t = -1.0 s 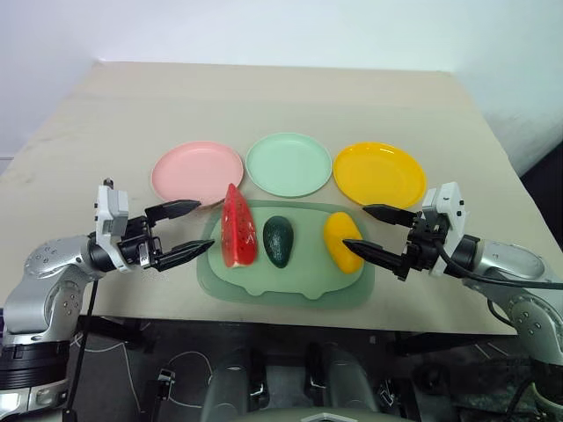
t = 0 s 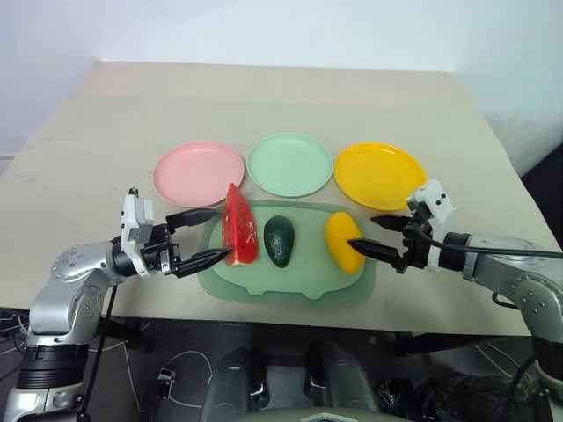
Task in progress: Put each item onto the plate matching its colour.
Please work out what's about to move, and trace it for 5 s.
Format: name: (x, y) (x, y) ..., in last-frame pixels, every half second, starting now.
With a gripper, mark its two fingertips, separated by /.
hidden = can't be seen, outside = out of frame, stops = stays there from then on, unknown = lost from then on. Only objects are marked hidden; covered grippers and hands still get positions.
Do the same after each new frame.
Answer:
yellow mango: (343, 242) (343, 242) (343, 238) (363, 168) (377, 169) (375, 169) (375, 169) (373, 168) stops
dark green avocado: (279, 240) (279, 240) (279, 240) (279, 240) (274, 240) (274, 240) (274, 240) (271, 240) (273, 239) (282, 222) (290, 165)
left gripper: (219, 212)/(232, 250) (216, 208)/(230, 246) (215, 207)/(230, 244) (208, 208)/(223, 246) (206, 212)/(221, 250) (204, 208)/(221, 247) (198, 202)/(216, 238) (197, 202)/(215, 238) (196, 202)/(214, 238) (193, 204)/(212, 239) (185, 207)/(205, 242)
right gripper: (369, 218)/(347, 241) (353, 222)/(331, 241) (348, 226)/(325, 246) (368, 164)/(344, 178) (378, 164)/(358, 175) (398, 141)/(368, 156) (304, 200)/(279, 215) (286, 222)/(261, 234) (277, 227)/(256, 240) (282, 213)/(263, 226) (290, 157)/(271, 167)

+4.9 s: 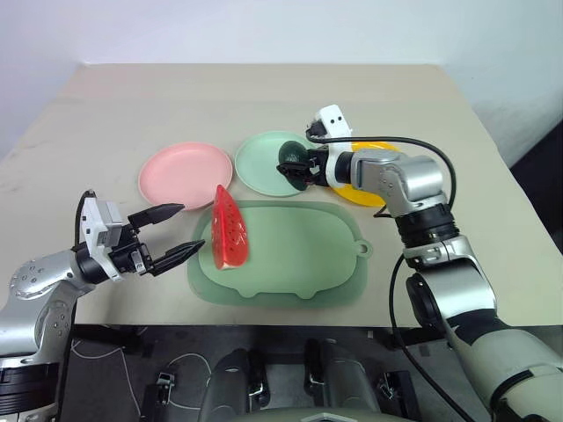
yellow mango: (370, 167) (365, 166) hidden (375, 169) (375, 169) (382, 171) stops
dark green avocado: (295, 164) (272, 169) (273, 170) (279, 172) (283, 172) (290, 172) stops
red watermelon slice: (230, 230) (225, 232) (225, 232) (231, 230) (232, 229) (238, 229) (238, 234) (235, 233) (197, 170) (185, 156) (192, 154)
left gripper: (186, 206)/(206, 241) (182, 210)/(204, 245) (181, 200)/(206, 235) (188, 205)/(216, 234) (198, 200)/(230, 225) (212, 205)/(245, 222) (220, 216)/(252, 230) (223, 223)/(247, 235) (185, 169)/(212, 173) (175, 158)/(198, 158) (178, 163)/(210, 163)
right gripper: (295, 156)/(276, 167) (274, 157)/(252, 167) (288, 138)/(264, 157) (295, 168)/(275, 197) (299, 185)/(283, 223) (307, 187)/(289, 225) (315, 188)/(297, 224) (317, 189)/(298, 223) (318, 189)/(298, 223) (318, 186)/(298, 219) (318, 183)/(297, 216)

